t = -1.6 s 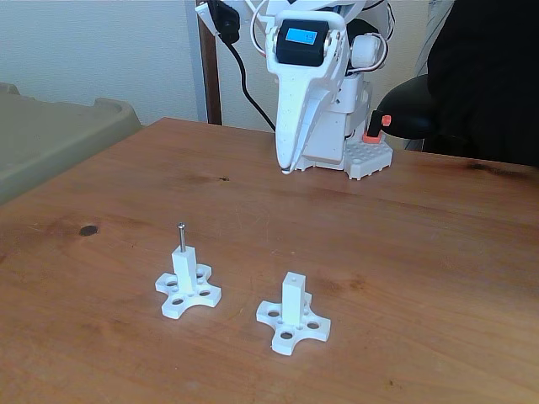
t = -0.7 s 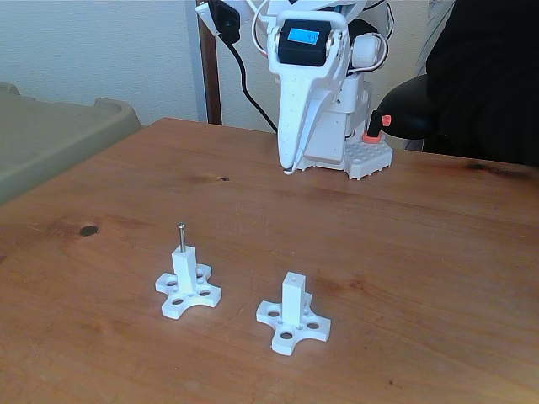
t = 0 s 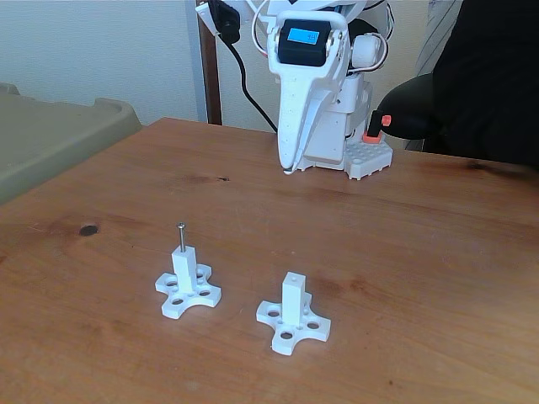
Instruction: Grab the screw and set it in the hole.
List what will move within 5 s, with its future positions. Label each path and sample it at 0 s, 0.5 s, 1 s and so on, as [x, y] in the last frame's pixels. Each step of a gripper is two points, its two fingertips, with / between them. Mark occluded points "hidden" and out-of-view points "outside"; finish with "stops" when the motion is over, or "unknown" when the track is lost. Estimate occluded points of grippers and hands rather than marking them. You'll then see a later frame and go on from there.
gripper: [286, 170]/[286, 170] [287, 170]/[287, 170] [282, 140]/[282, 140] [263, 133]/[254, 131] [235, 147]/[211, 149] [205, 177]/[171, 186] [199, 196]/[164, 209] [203, 211]/[169, 227] [195, 219]/[161, 236] [194, 226]/[160, 243] [199, 231]/[165, 250]

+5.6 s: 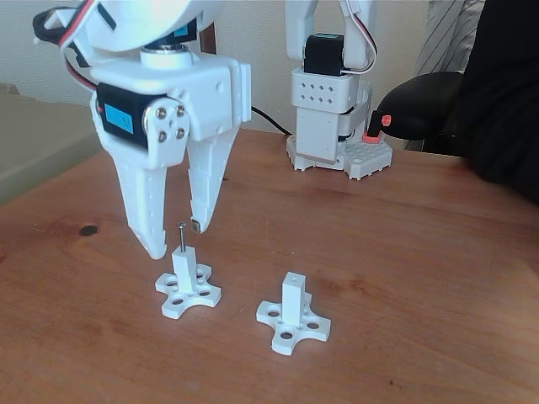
silver screw: [182, 237] [182, 237] [182, 237] [182, 237] [182, 237] [182, 237] [183, 237] [183, 237] [182, 232] [211, 231] [250, 230]
gripper: [196, 238]/[165, 255] [192, 242]/[169, 256] [190, 242]/[168, 254] [190, 241]/[174, 250] [190, 240]/[177, 247] [190, 244]/[179, 250] [189, 243]/[184, 246] [186, 242]/[184, 243] [184, 238]/[182, 239] [208, 233]/[206, 234] [254, 230]/[252, 231]

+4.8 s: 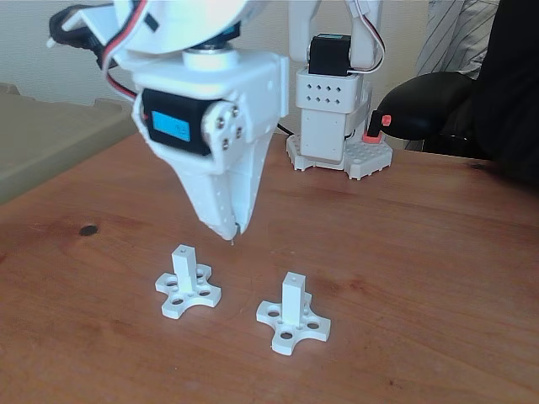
silver screw: [232, 231] [275, 229] [297, 247] [299, 255] [296, 258] [288, 258] [292, 258] stops
gripper: [236, 236]/[234, 237] [279, 230]/[277, 232] [302, 247]/[301, 249] [305, 258]/[304, 260] [303, 261]/[301, 263] [294, 261]/[293, 262] [298, 261]/[297, 263] [298, 265]/[296, 266] stops

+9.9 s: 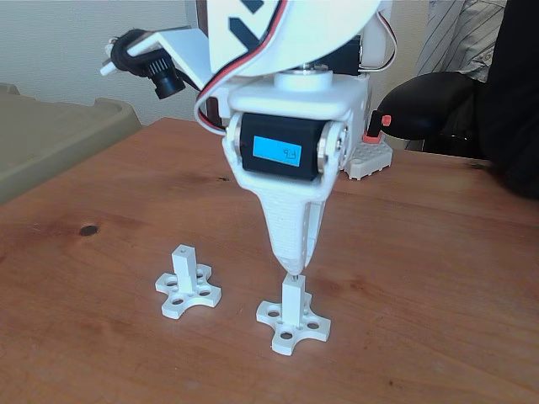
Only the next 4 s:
gripper: [295, 273]/[294, 275] [285, 274]/[284, 275] [284, 279]/[283, 281] [286, 273]/[275, 290] [275, 251]/[253, 279] [263, 146]/[261, 146] [282, 141]/[282, 141] [285, 175]/[285, 175] [283, 169]/[283, 169]

